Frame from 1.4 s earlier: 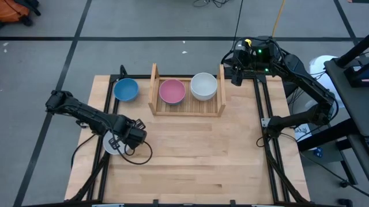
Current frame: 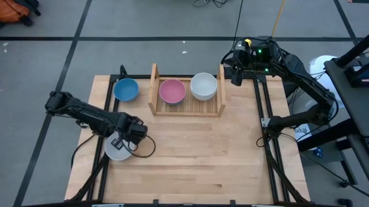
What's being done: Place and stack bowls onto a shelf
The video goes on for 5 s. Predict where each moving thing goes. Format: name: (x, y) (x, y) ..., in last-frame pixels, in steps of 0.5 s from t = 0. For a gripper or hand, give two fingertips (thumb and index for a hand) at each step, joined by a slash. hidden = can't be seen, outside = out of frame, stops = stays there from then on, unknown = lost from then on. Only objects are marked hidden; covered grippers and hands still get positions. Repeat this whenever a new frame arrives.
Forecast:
pale lavender bowl: (119, 147) (139, 126) (158, 105) (174, 88) (173, 89) stops
robot's left gripper: (131, 137)/(131, 137) (143, 118)/(143, 118) (166, 85)/(166, 86) (167, 78)/(167, 78) (165, 79)/(165, 80) (167, 82)/(167, 82) (164, 79)/(165, 81) (161, 73)/(162, 75) (146, 61)/(147, 61) (136, 63)/(137, 63) (131, 81)/(132, 82)

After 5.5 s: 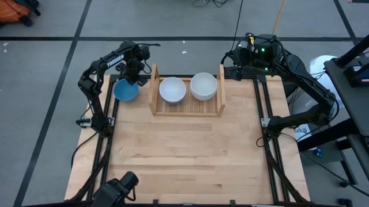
human hand: outside outside outside (118, 201)/(132, 197) (116, 202)/(131, 197) (117, 203)/(132, 198) (117, 205)/(129, 201) (116, 206)/(127, 202) (122, 205)/(133, 201) stops
robot's left gripper: (130, 84)/(132, 85) (135, 87)/(137, 88) (135, 81)/(138, 81) (134, 76)/(136, 75) (131, 76)/(133, 76) (131, 76)/(133, 75) (129, 85)/(131, 84) (127, 78)/(130, 77) (133, 82)/(134, 80) (134, 84)/(136, 82) (135, 81)/(137, 80)

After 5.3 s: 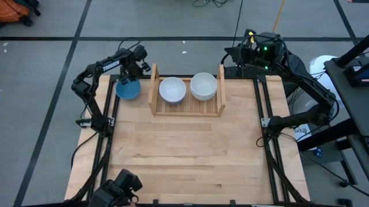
blue bowl: (128, 89) (128, 89) (127, 90) (125, 92) (120, 81) (123, 65) (144, 51) (160, 66) (169, 78) (170, 85) (171, 89)
robot's left gripper: (136, 80)/(138, 79) (137, 81)/(139, 80) (137, 82)/(139, 81) (137, 89)/(137, 89) (134, 81)/(134, 81) (131, 60)/(131, 60) (155, 52)/(155, 52) (175, 71)/(175, 71) (180, 87)/(180, 88) (179, 93)/(179, 94) (179, 99)/(179, 99)

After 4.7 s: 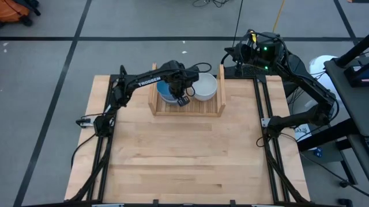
robot's left gripper: (177, 96)/(177, 97) (180, 100)/(180, 101) (178, 99)/(179, 100) (180, 93)/(181, 95) (186, 97)/(186, 97) (185, 91)/(185, 91) (185, 93)/(185, 93) (184, 94)/(184, 94) (178, 75)/(178, 75) (156, 63)/(156, 64) (130, 61)/(130, 61)
robot's right gripper: (226, 49)/(226, 49) (226, 49)/(226, 49) (226, 49)/(226, 49) (226, 49)/(226, 49) (226, 49)/(226, 49) (226, 50)/(226, 50) (226, 50)/(226, 50) (226, 50)/(226, 50) (230, 49)/(230, 49) (248, 49)/(248, 49) (266, 50)/(266, 50)

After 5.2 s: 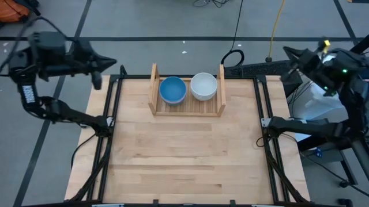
robot's left gripper: (119, 61)/(119, 61) (98, 65)/(98, 65) (75, 68)/(75, 68) (72, 74)/(72, 75) (82, 80)/(82, 81) (83, 84)/(83, 85) (86, 87)/(86, 88) (95, 92)/(95, 92) (98, 95)/(98, 95) stops
robot's right gripper: (279, 47)/(279, 47) (286, 57)/(286, 57) (291, 65)/(291, 65) (300, 73)/(300, 73) (295, 82)/(295, 82) (287, 85)/(287, 85) (268, 84)/(268, 84) (253, 85)/(253, 85) (246, 89)/(246, 89) (241, 91)/(241, 91) (241, 91)/(241, 91)

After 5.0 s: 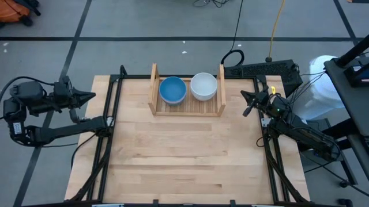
robot's left gripper: (98, 94)/(98, 94) (98, 95)/(98, 95) (98, 95)/(98, 95) (99, 102)/(99, 103) (99, 107)/(99, 107) (119, 106)/(119, 106) (130, 103)/(130, 103) (139, 107)/(139, 107) (143, 111)/(143, 111) (145, 114)/(145, 114) (145, 114)/(145, 114)

